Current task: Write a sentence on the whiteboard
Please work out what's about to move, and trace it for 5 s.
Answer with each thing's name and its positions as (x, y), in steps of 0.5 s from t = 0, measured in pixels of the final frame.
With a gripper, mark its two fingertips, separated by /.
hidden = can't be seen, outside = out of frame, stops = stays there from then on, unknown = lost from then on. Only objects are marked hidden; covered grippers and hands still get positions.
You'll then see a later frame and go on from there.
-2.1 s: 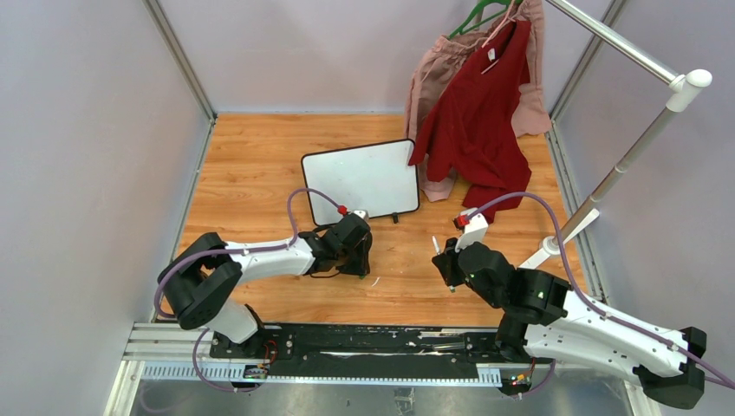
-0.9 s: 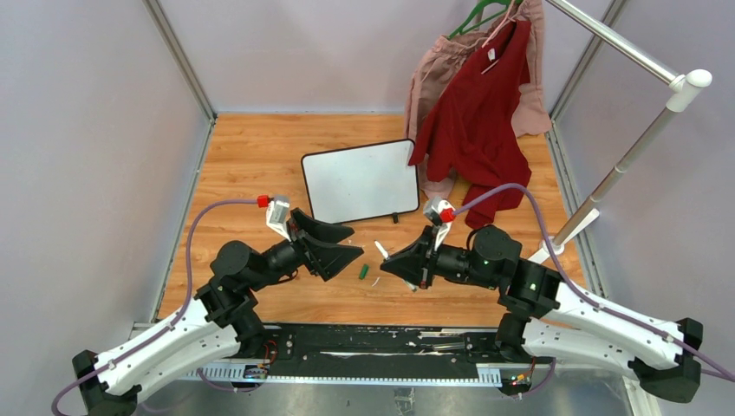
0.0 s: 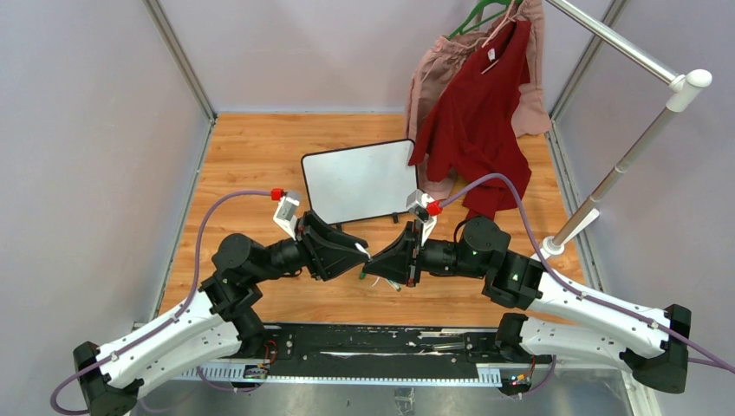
white marker pen: (378, 267) (377, 267) (368, 257) (350, 223) (344, 207) (338, 196) (342, 195) stops
robot's left gripper: (368, 244)/(369, 255) (369, 249)/(370, 251) (355, 238)/(355, 239) (325, 205)/(325, 205) (316, 190)/(316, 190) (305, 184)/(305, 184) (312, 183)/(312, 183) (316, 183)/(316, 183) (320, 183)/(320, 183) stops
robot's right gripper: (364, 267)/(364, 265) (363, 269)/(363, 268) (364, 274)/(369, 251) (374, 235)/(381, 217) (351, 216)/(363, 194) (340, 205)/(347, 193) (336, 200)/(341, 191) (335, 199)/(341, 190) (337, 195)/(340, 191) stops

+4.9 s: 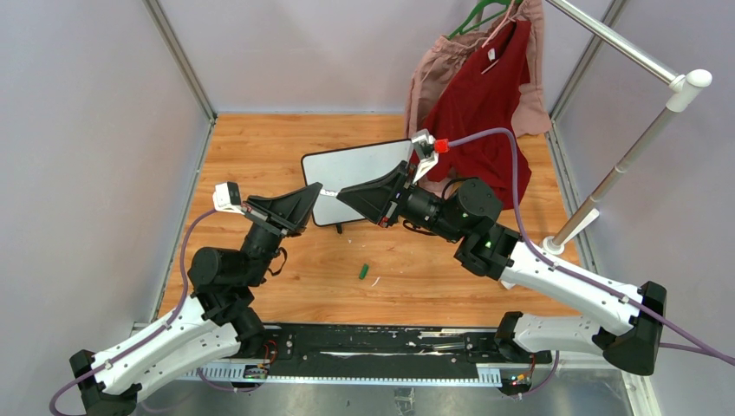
white marker pen: (347, 195) (350, 194) (423, 196) (426, 215) (430, 218) (429, 222) (424, 221) (412, 212) (399, 208) (394, 207) (403, 206)
robot's left gripper: (321, 183)/(321, 183) (301, 192)/(293, 191) (255, 208)/(282, 204) (256, 210)/(293, 210) (271, 198)/(304, 193) (280, 205)/(305, 195) (279, 198)/(302, 189) (273, 172)/(297, 161) (275, 186)/(298, 175) (276, 177)/(299, 169) (310, 212)/(329, 208)
robot's right gripper: (338, 193)/(340, 191) (355, 194)/(357, 192) (419, 195)/(423, 193) (424, 211)/(427, 210) (422, 213)/(425, 212) (431, 220)/(434, 219) (420, 220)/(423, 219) (403, 209)/(406, 207) (395, 203)/(398, 201) (387, 202)/(390, 201) (397, 202)/(400, 200)

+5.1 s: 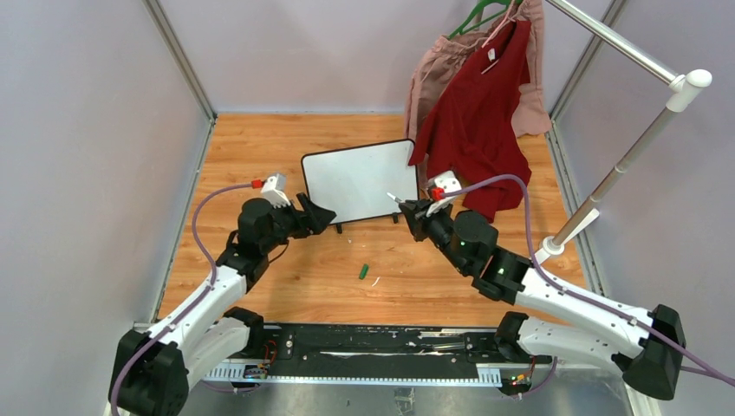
white marker pen: (407, 206) (424, 210) (428, 213) (428, 213) (427, 213) (414, 211) (402, 208) (391, 205) (385, 201) (366, 206) (355, 195)
robot's left gripper: (316, 215)/(334, 212) (325, 232)/(344, 229) (330, 231)/(347, 229) (335, 230)/(347, 228) (339, 231)/(349, 230) (316, 215)/(340, 212) (273, 178)/(301, 173) (283, 172)/(303, 167) (278, 168)/(295, 164) (287, 186)/(299, 179) (304, 200)/(311, 192)
robot's right gripper: (401, 202)/(404, 201) (423, 208)/(426, 206) (424, 209)/(428, 207) (424, 210)/(428, 208) (424, 210)/(428, 209) (424, 211)/(428, 209) (402, 205)/(405, 203) (384, 200)/(387, 199) (380, 197)/(383, 195) (360, 202)/(363, 200) (349, 190)/(351, 188)

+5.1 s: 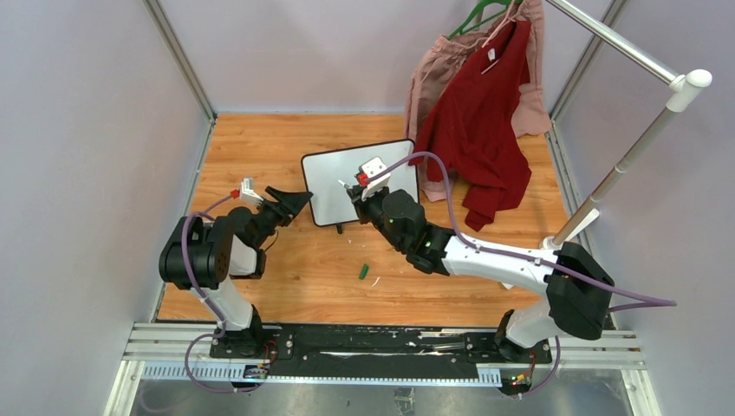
white marker pen: (354, 193) (349, 192) (346, 193) (344, 192) (343, 189) (341, 185) (339, 182) (340, 182) (343, 184) (348, 185) (352, 179)
robot's right gripper: (348, 189)/(351, 187) (343, 188)/(346, 186) (339, 189)/(342, 188) (337, 187)/(340, 185) (333, 181)/(336, 179) (330, 176)/(333, 174) (331, 176)/(333, 174) (333, 174)/(336, 173) (336, 178)/(339, 177) (343, 181)/(346, 180) (345, 173)/(348, 172)

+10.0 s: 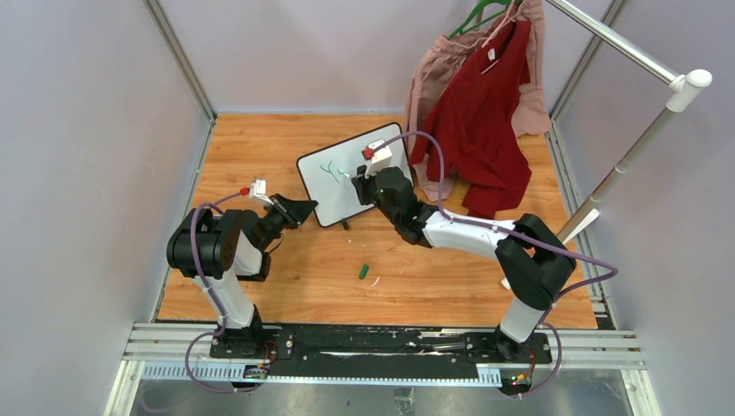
white marker pen: (361, 184) (361, 181) (360, 179) (358, 177) (355, 176) (355, 176) (359, 177) (366, 180) (381, 191) (395, 202) (408, 211)
robot's left gripper: (314, 201)/(316, 201) (315, 201)/(316, 201) (315, 201)/(316, 201) (315, 201)/(316, 201) (315, 201)/(316, 201) (315, 201)/(316, 201) (315, 201)/(316, 201) (315, 201)/(316, 201) (312, 202)/(319, 199) (291, 204)/(305, 197) (291, 220)/(319, 210)
robot's right gripper: (354, 178)/(357, 177) (355, 175)/(357, 174) (351, 172)/(354, 171) (349, 174)/(352, 172) (347, 171)/(350, 170) (348, 171)/(351, 170) (350, 171)/(353, 170) (358, 174)/(360, 173) (363, 163)/(366, 161) (379, 183)/(382, 182) (405, 207)/(408, 206)

